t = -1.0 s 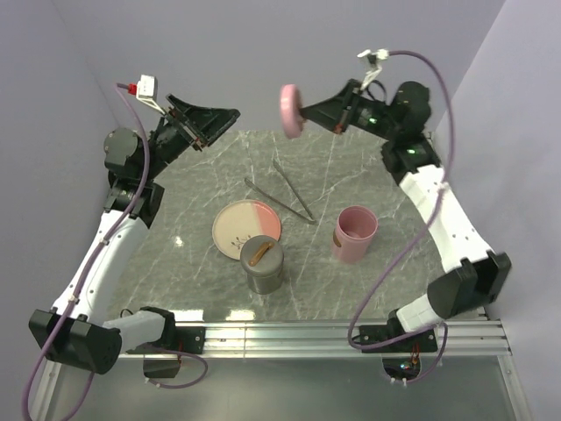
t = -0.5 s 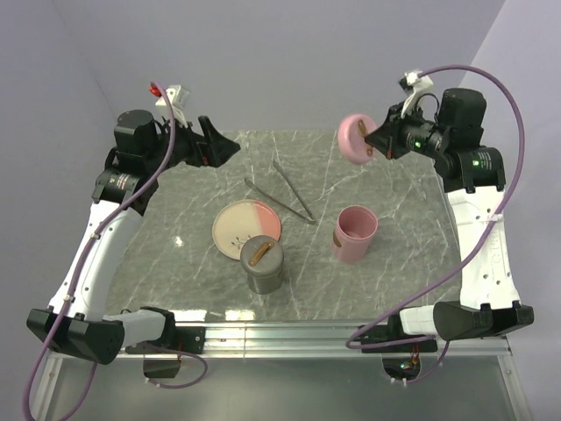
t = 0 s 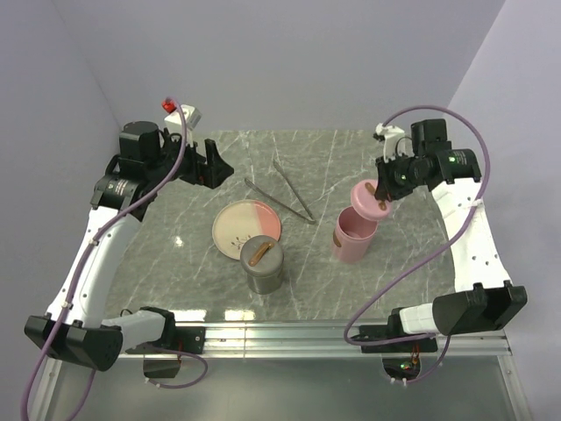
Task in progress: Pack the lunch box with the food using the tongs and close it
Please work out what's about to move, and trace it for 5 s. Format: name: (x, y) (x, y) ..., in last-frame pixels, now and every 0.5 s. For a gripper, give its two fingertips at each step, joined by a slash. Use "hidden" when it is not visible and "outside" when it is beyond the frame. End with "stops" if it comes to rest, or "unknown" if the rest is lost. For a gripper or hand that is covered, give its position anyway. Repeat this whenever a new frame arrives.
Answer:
pink lid with brown strap: (371, 200) (360, 219) (358, 220) (359, 221) (356, 223) (354, 225) (352, 226) (349, 226) (349, 226) (342, 232) (331, 243)
pink cylindrical lunch container: (354, 235) (354, 235) (354, 235) (354, 235) (352, 236) (352, 237) (350, 237) (346, 239) (346, 239) (340, 244) (328, 254)
robot's right gripper: (377, 196)/(377, 196) (365, 213)/(365, 213) (361, 215)/(361, 215) (364, 216)/(364, 216) (360, 218)/(360, 218) (357, 221)/(357, 221) (353, 223)/(356, 221) (353, 206)/(361, 202) (362, 196)/(371, 195) (353, 226)/(361, 227) (332, 249)/(338, 249)

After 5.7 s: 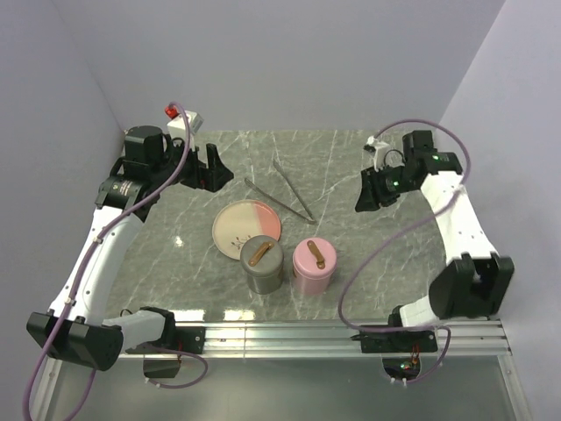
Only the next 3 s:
robot's left gripper: (206, 166)/(232, 174) (205, 166)/(231, 174) (205, 168)/(231, 174) (204, 168)/(230, 174) (205, 168)/(231, 174) (205, 176)/(231, 183) (198, 178)/(225, 183)
robot's right gripper: (356, 210)/(363, 206) (342, 243)/(351, 230) (326, 256)/(335, 237) (321, 270)/(329, 248) (317, 268)/(324, 247) (320, 230)/(335, 207) (347, 206)/(369, 197)

